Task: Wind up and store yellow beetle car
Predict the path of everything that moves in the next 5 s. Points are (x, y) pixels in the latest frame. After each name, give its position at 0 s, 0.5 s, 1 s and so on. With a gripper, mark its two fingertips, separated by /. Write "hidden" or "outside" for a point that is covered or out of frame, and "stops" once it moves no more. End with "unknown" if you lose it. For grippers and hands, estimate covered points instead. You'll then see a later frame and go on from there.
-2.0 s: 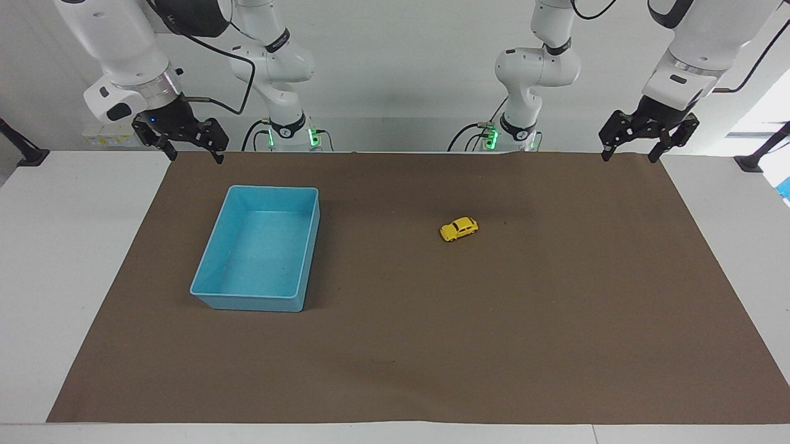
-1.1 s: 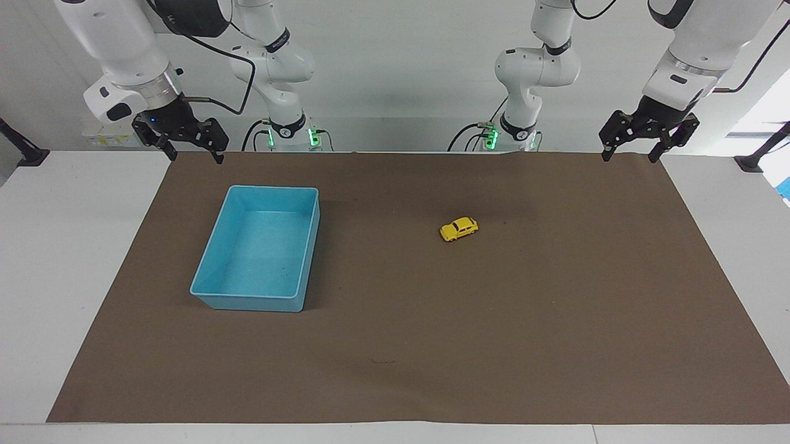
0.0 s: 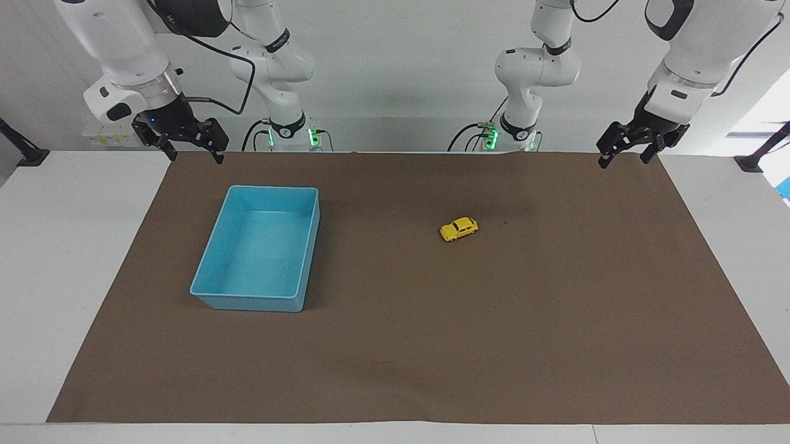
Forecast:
robot's left gripper: (605, 165)/(644, 160) (608, 176)/(632, 157) (613, 187)/(617, 158) (588, 201)/(581, 170) (549, 217)/(537, 187) (501, 236)/(487, 209) (478, 240)/(461, 216) (471, 242)/(454, 219) (468, 241)/(452, 219) (463, 238)/(456, 226) (471, 237)/(464, 226)

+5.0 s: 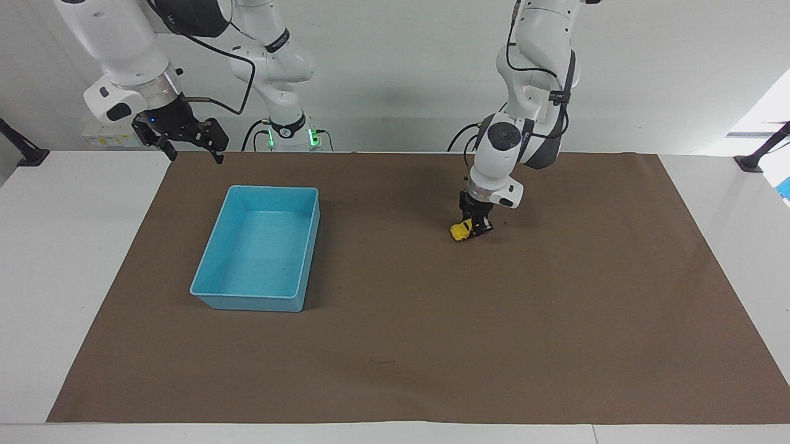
yellow beetle toy car: (469, 228) (489, 228) (508, 228) (508, 229) (474, 238) (383, 263) (337, 279) stops
robot's left gripper: (472, 237)/(465, 225) (493, 237)/(486, 225) (513, 236)/(506, 224) (519, 239)/(509, 223) (529, 242)/(512, 216) (529, 243)/(512, 217) (530, 246)/(513, 219) (541, 251)/(522, 224) (606, 241)/(575, 215) (637, 236)/(603, 209) (655, 233)/(637, 206)
robot's right gripper: (175, 157)/(219, 160) (175, 157)/(219, 160) (175, 157)/(219, 160) (175, 157)/(219, 160) (175, 157)/(219, 160) (175, 157)/(219, 160) (175, 157)/(219, 160) (176, 160)/(220, 163) (207, 192)/(246, 202) (237, 201)/(266, 222) (282, 219)/(302, 246)

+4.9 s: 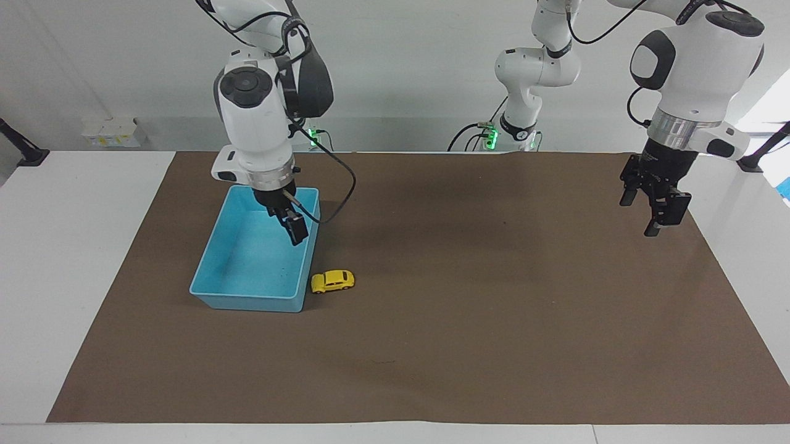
yellow beetle toy car: (332, 281) (332, 281) (332, 281) (333, 283) (341, 280) (342, 267) (319, 254) (300, 229) (285, 228) (255, 232) (255, 238)
robot's left gripper: (651, 233)/(627, 206) (648, 234)/(663, 212) (617, 214)/(653, 203) (605, 186)/(646, 182) (612, 159)/(655, 156) (609, 157)/(652, 155) stops
robot's right gripper: (273, 215)/(295, 241) (308, 236)/(321, 266) (328, 265)/(333, 295) (330, 273)/(332, 298) (338, 274)/(340, 290) (344, 263)/(347, 279) (313, 249)/(321, 264) (297, 222)/(313, 234) (280, 220)/(301, 226) (248, 226)/(268, 229) (248, 234)/(268, 236)

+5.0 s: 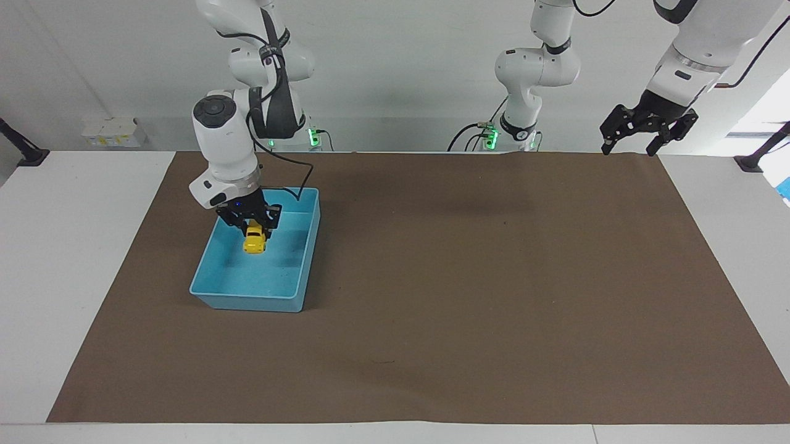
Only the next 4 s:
yellow beetle toy car: (254, 238) (263, 244) (269, 246) stops
robot's right gripper: (247, 234)/(267, 235) (256, 242)/(274, 243) (262, 245)/(280, 246) (248, 240)/(282, 242) (223, 228)/(261, 231) (201, 195)/(243, 201) (191, 151)/(236, 156) stops

